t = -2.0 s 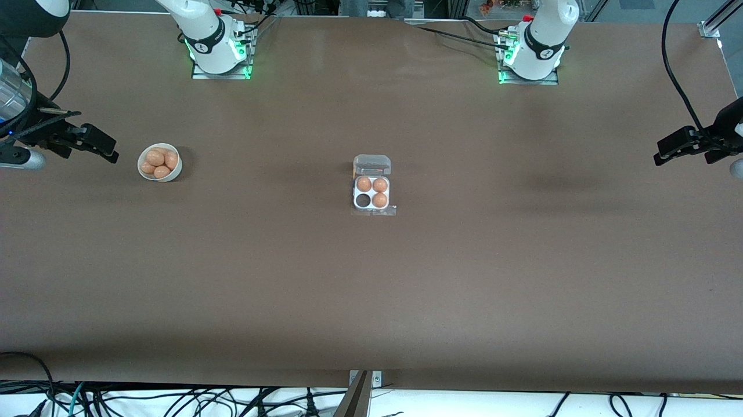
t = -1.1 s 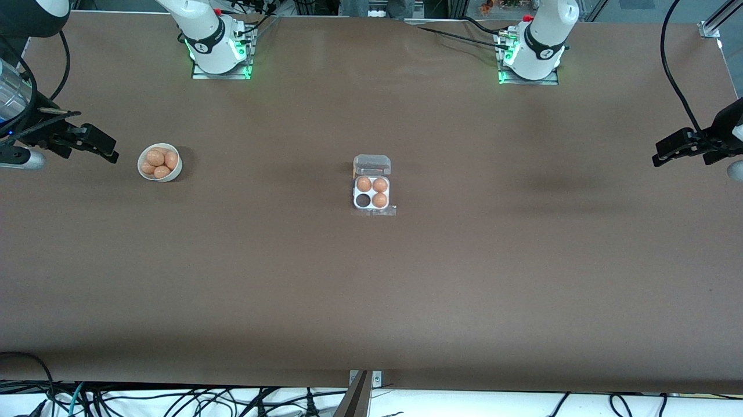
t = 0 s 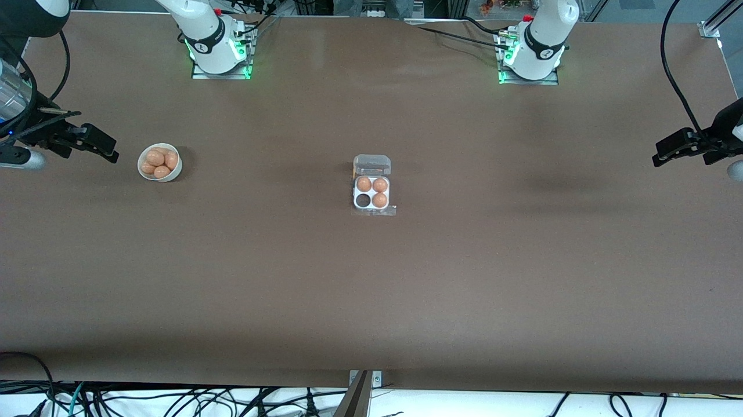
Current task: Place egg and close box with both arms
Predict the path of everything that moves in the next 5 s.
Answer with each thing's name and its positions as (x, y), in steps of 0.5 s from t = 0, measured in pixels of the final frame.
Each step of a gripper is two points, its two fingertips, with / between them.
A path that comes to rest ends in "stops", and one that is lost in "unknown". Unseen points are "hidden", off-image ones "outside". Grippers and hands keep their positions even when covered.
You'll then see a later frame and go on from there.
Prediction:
robot's right gripper: (71, 154)/(114, 159) (71, 154)/(114, 159) (71, 154)/(114, 159) (75, 155)/(118, 160) (102, 167)/(141, 170) (121, 177)/(156, 181) (131, 168)/(163, 171) (128, 159)/(158, 161) (136, 156)/(165, 157) (141, 155)/(168, 156) (151, 155)/(166, 155)

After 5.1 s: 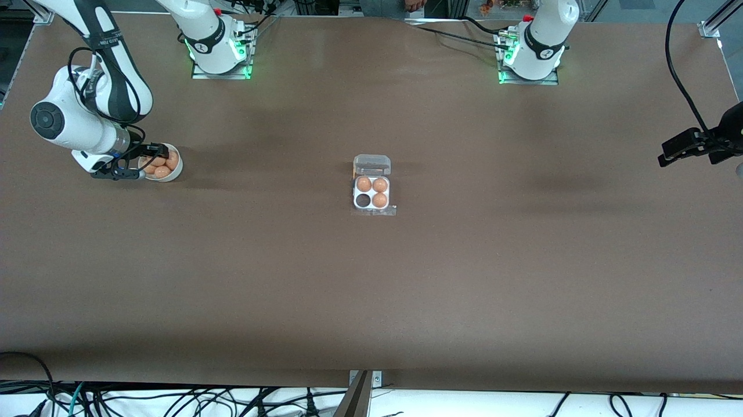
brown egg: (154, 158) (154, 158) (153, 158) (181, 169) (236, 189) (325, 198) (362, 200) stops
robot's left gripper: (662, 162)/(710, 159) (662, 162)/(709, 159) (662, 162)/(709, 159) (662, 162)/(710, 159) (662, 162)/(710, 159) (662, 162)/(710, 159) (662, 162)/(710, 159) (662, 162)/(710, 159) (662, 162)/(710, 159) (659, 162)/(707, 160) (639, 164)/(686, 163)
robot's right gripper: (151, 155)/(166, 155) (151, 155)/(165, 155) (142, 156)/(157, 156) (153, 164)/(170, 165) (225, 184)/(242, 187) (303, 187)/(319, 193) (352, 178)/(366, 185) (361, 183)/(374, 191) (362, 184)/(375, 192) (354, 184)/(380, 198) (336, 205)/(362, 223)

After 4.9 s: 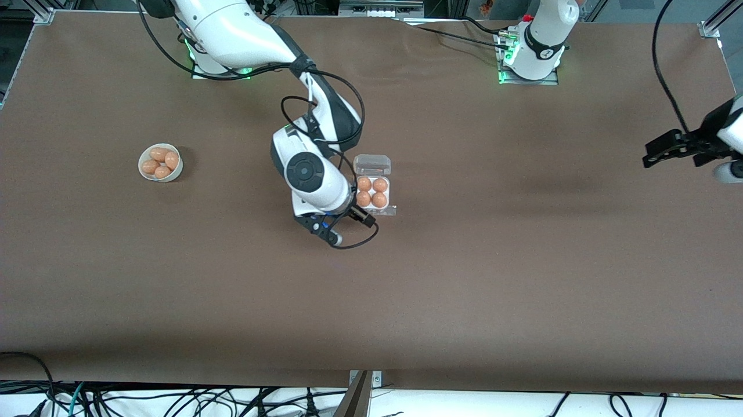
clear plastic egg box lid: (371, 164) (371, 164) (371, 164) (371, 164) (371, 164) (371, 164) (371, 165) (371, 171) (371, 182) (371, 191) (371, 191)
robot's left gripper: (647, 163)/(694, 161) (551, 169)/(587, 170) (487, 156)/(491, 156) (435, 143)/(436, 143) (406, 141)/(406, 141) (383, 133)/(383, 133) (372, 137)/(372, 137) (373, 151)/(374, 151) (374, 166)/(374, 166) (412, 207)/(417, 206) (510, 237)/(544, 237)
robot's right gripper: (340, 202)/(366, 219) (294, 214)/(322, 231) (216, 218)/(248, 231) (145, 220)/(183, 227) (81, 182)/(125, 187) (60, 150)/(103, 157) (69, 156)/(112, 162) stops

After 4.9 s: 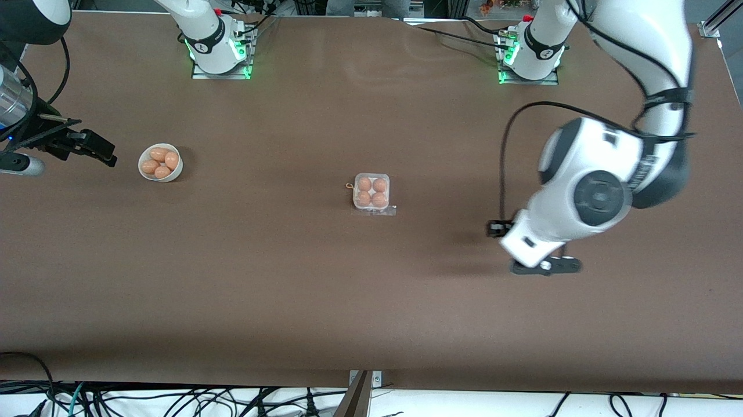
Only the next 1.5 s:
robot's left gripper: (498, 234)/(527, 233) (555, 245)/(599, 244) (585, 235)/(633, 237) (644, 195)/(693, 194)

